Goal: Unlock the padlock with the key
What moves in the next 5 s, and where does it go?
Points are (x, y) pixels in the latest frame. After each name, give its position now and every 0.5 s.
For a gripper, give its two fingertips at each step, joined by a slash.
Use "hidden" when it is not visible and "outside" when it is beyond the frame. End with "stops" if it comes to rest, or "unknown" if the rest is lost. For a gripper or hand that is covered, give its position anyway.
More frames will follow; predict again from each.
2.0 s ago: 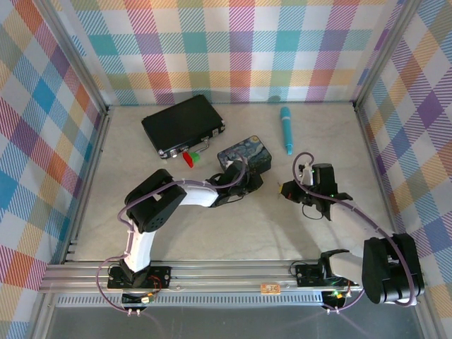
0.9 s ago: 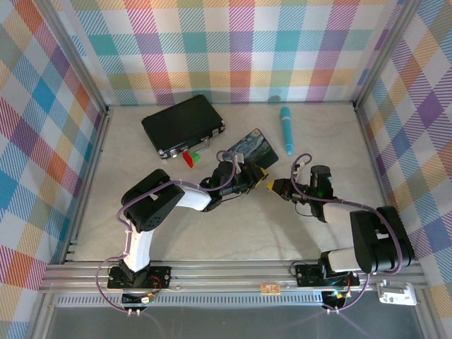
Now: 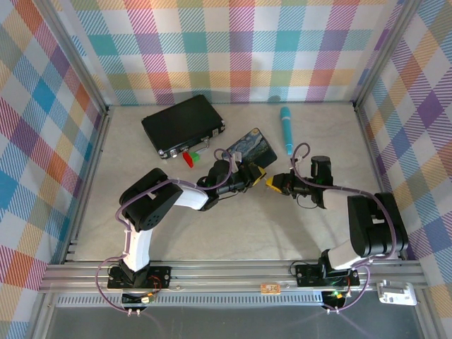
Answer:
robot's left gripper: (263, 175)/(264, 173) (263, 174)/(264, 173) (264, 173)/(265, 172) (265, 174)/(266, 172) (267, 173)/(267, 172) (267, 173)/(267, 172) (267, 173)/(268, 172) (266, 172)/(267, 171) (268, 162)/(268, 161) (267, 166)/(267, 165) (266, 174)/(267, 173)
robot's right gripper: (268, 182)/(268, 182) (267, 179)/(267, 179) (266, 176)/(266, 176) (271, 172)/(274, 176) (275, 175)/(278, 178) (271, 177)/(273, 179) (270, 178)/(271, 179) (269, 177)/(269, 177) (270, 168)/(270, 168) (269, 172)/(269, 172) (272, 177)/(277, 186)

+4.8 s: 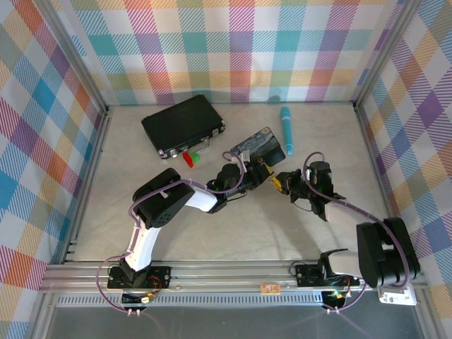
blue painted tin box: (258, 150) (253, 155) (250, 159) (250, 159) (250, 159) (250, 159) (250, 158) (249, 158) (249, 158) (249, 158) (249, 154)
small black padlock: (269, 173) (261, 179) (254, 182) (254, 182) hidden hidden hidden hidden hidden hidden hidden
small silver keys on ring: (273, 182) (265, 187) (258, 189) (257, 189) hidden hidden hidden hidden hidden hidden hidden
robot's left gripper: (269, 170)/(270, 169) (261, 178)/(262, 178) (255, 181)/(258, 181) (240, 180)/(250, 177) (205, 171)/(216, 165) (199, 173)/(210, 167) (203, 174)/(213, 167) (209, 176)/(218, 170) stops
robot's right gripper: (273, 178)/(273, 179) (276, 183)/(285, 189) (280, 185)/(291, 190) (271, 184)/(284, 186) (248, 187)/(261, 183) (252, 189)/(260, 186) (253, 186)/(253, 186) (252, 179)/(253, 178) (248, 183)/(260, 176) (249, 185)/(259, 179) (252, 183)/(254, 182)

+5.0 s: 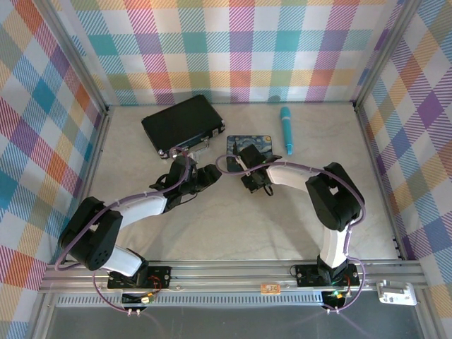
small black padlock: hidden (250, 176) (247, 175) (244, 174) (244, 174) (244, 174) (243, 174) (241, 174) (236, 176) (232, 177) (228, 182)
small silver keys on ring: hidden hidden hidden (249, 182) (249, 183) (250, 182) (253, 181) (251, 181) (246, 183) (241, 184) (235, 189)
robot's left gripper: (211, 177)/(219, 171) (221, 183)/(228, 178) (226, 177)/(233, 171) (236, 173)/(240, 170) (241, 170)/(243, 168) (242, 168)/(242, 168) (241, 168)/(241, 168) (239, 167)/(239, 167) (232, 166)/(232, 166) (228, 169)/(228, 169) (226, 176)/(227, 176)
robot's right gripper: (252, 183)/(254, 182) (251, 182)/(253, 181) (249, 179)/(250, 178) (246, 179)/(248, 178) (246, 180)/(247, 178) (243, 178)/(250, 172) (261, 153)/(277, 155) (259, 156)/(273, 162) (264, 158)/(277, 166) (266, 159)/(280, 167) (261, 160)/(284, 164)

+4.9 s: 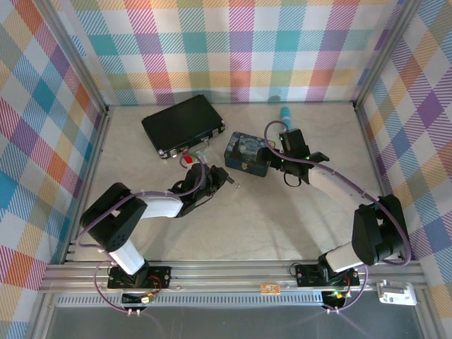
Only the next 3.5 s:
small black padlock: (229, 179) (223, 196) (219, 209) stops
small silver keys on ring: (237, 186) (230, 203) (225, 217) stops
robot's left gripper: (227, 172)/(227, 172) (219, 197)/(219, 197) (216, 203)/(224, 201) (187, 179)/(208, 174) (125, 173)/(149, 162) (128, 177)/(151, 169) (137, 173)/(161, 168) (138, 170)/(162, 166)
robot's right gripper: (262, 157)/(285, 162) (265, 176)/(288, 179) (268, 175)/(292, 177) (287, 168)/(313, 168) (303, 167)/(327, 169) (303, 160)/(327, 163) stops

